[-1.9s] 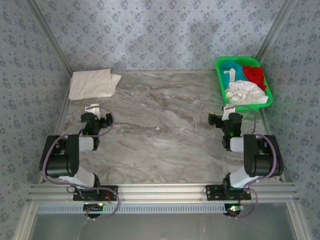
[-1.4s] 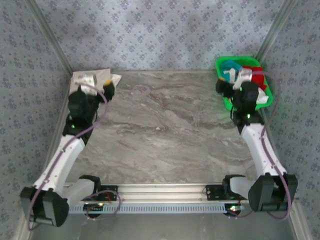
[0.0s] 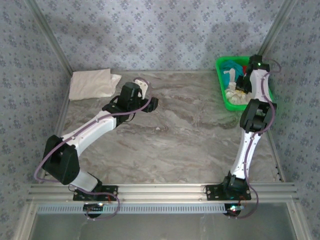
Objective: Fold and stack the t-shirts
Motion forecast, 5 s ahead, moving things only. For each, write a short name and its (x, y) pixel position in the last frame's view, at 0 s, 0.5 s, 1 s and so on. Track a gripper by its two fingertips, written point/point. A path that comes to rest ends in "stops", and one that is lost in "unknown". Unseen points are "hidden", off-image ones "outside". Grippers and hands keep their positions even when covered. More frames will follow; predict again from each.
white t-shirt with red print: (244, 91) (243, 89) (247, 75) (199, 81) (158, 123) (158, 123) (157, 123) (157, 120) (156, 118) (151, 111) (169, 86)
robot's left gripper: (144, 96)/(156, 100) (148, 99)/(162, 105) (159, 99)/(173, 108) (152, 94)/(167, 103) (122, 99)/(139, 105) (155, 112)/(166, 120) (162, 113)/(171, 125) (165, 118)/(165, 118) (158, 91)/(158, 91) (138, 75)/(138, 75) (125, 62)/(130, 65)
robot's right gripper: (239, 90)/(242, 92) (245, 80)/(245, 80) (259, 35)/(260, 35) (219, 10)/(220, 10) (195, 63)/(210, 65) (189, 110)/(202, 113) (197, 112)/(210, 117) (192, 116)/(204, 120) (174, 121)/(185, 124) (178, 113)/(178, 113) (201, 67)/(201, 67)

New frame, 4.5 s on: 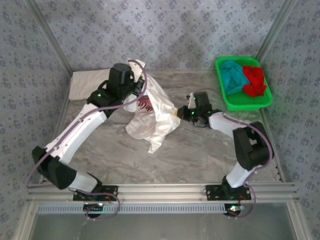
white t-shirt with red print: (151, 111) (169, 86) (190, 120) (189, 123) (189, 124) (189, 124) (162, 116) (147, 119) stops
robot's left gripper: (138, 76)/(138, 76) (125, 62)/(130, 65) (125, 88)/(133, 93) (171, 115)/(179, 128) (185, 103)/(190, 114) (186, 113)/(186, 113) (153, 101)/(153, 101) (129, 102)/(142, 110) (161, 128)/(168, 144) (164, 129)/(166, 138) (162, 114)/(162, 114)
robot's right gripper: (177, 114)/(177, 114) (201, 67)/(201, 67) (206, 90)/(206, 90) (193, 102)/(193, 102) (194, 107)/(195, 107) (195, 105)/(195, 105) (207, 96)/(215, 99) (196, 106)/(204, 111) (195, 106)/(202, 111) (197, 106)/(204, 110) (180, 111)/(187, 115)

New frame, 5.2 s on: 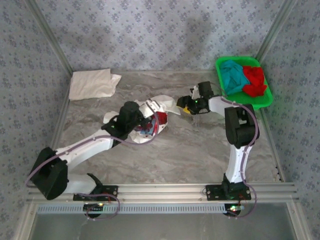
white t-shirt with red print: (145, 119) (146, 118) (146, 117) (145, 116) (150, 111) (152, 109) (143, 120) (151, 121) (154, 121) stops
robot's left gripper: (150, 106)/(150, 106) (134, 102)/(134, 102) (130, 101)/(130, 101) (124, 100)/(124, 100) (106, 92)/(106, 92) (76, 79)/(76, 79) (45, 33)/(45, 33) (122, 38)/(129, 42) (111, 40)/(128, 46) (118, 109)/(128, 108) (119, 108)/(129, 106)
robot's right gripper: (177, 105)/(183, 110) (172, 106)/(179, 110) (175, 109)/(182, 113) (172, 110)/(173, 110) (196, 84)/(196, 84) (224, 82)/(225, 82) (235, 68)/(235, 68) (209, 62)/(215, 65) (207, 57)/(216, 61) (197, 98)/(198, 98) (194, 95)/(194, 95)

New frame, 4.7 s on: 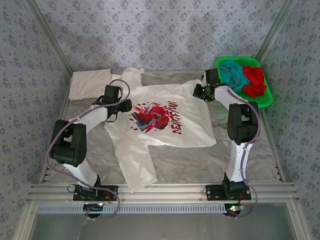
white t-shirt with red print: (154, 121) (155, 121) (161, 122) (161, 122) (161, 122) (158, 122) (156, 122) stops
robot's left gripper: (119, 106)/(129, 105) (116, 118)/(127, 115) (116, 114)/(126, 112) (111, 114)/(121, 111) (113, 137)/(125, 133) (117, 137)/(118, 137) (109, 133)/(109, 133) (107, 137)/(111, 135) (109, 142)/(118, 136) (116, 174)/(127, 168) (123, 180)/(133, 175)
robot's right gripper: (195, 94)/(196, 94) (196, 94)/(196, 94) (208, 95)/(208, 96) (192, 84)/(193, 84) (196, 116)/(200, 118) (199, 118)/(202, 119) (204, 132)/(207, 134) (197, 120)/(200, 122) (193, 118)/(196, 119) stops

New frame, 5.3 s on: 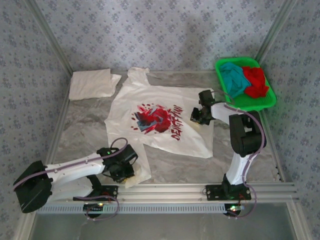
white t-shirt with red print: (155, 122) (155, 121) (155, 119) (155, 119) (156, 118) (158, 118) (159, 116) (161, 114) (161, 112) (162, 111) (163, 110)
robot's left gripper: (127, 179)/(131, 176) (127, 164)/(127, 164) (120, 155)/(120, 155) (118, 152)/(118, 152) (115, 148)/(115, 148) (109, 144)/(109, 144) (115, 126)/(115, 126) (119, 108)/(119, 108) (121, 105)/(121, 105) (117, 104)/(117, 104) (118, 102)/(118, 102)
robot's right gripper: (193, 120)/(195, 121) (197, 123)/(200, 124) (211, 148)/(217, 152) (207, 152)/(214, 157) (208, 148)/(209, 148) (214, 151)/(215, 151) (214, 143)/(214, 143) (216, 136)/(217, 137) (216, 133)/(217, 133) (219, 130)/(219, 131) (220, 122)/(220, 124)

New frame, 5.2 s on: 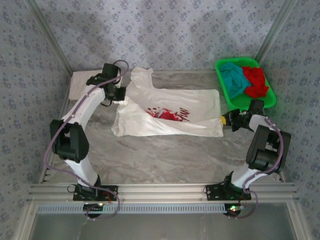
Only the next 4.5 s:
white t-shirt with red print: (163, 109) (163, 109) (163, 109) (162, 110) (161, 116) stops
robot's left gripper: (120, 97)/(120, 97) (111, 90)/(126, 91) (114, 119)/(127, 119) (121, 127)/(127, 127) (117, 138)/(120, 137) (112, 124)/(116, 123) (126, 128)/(131, 128) (122, 125)/(128, 125) (118, 123)/(124, 122) (115, 120)/(125, 120)
robot's right gripper: (220, 118)/(221, 119) (224, 109)/(225, 115) (209, 117)/(210, 118) (201, 123)/(201, 124) (201, 131)/(202, 131) (204, 113)/(208, 116) (205, 131)/(210, 135) (205, 132)/(206, 133) (207, 128)/(207, 128) (207, 119)/(207, 119)

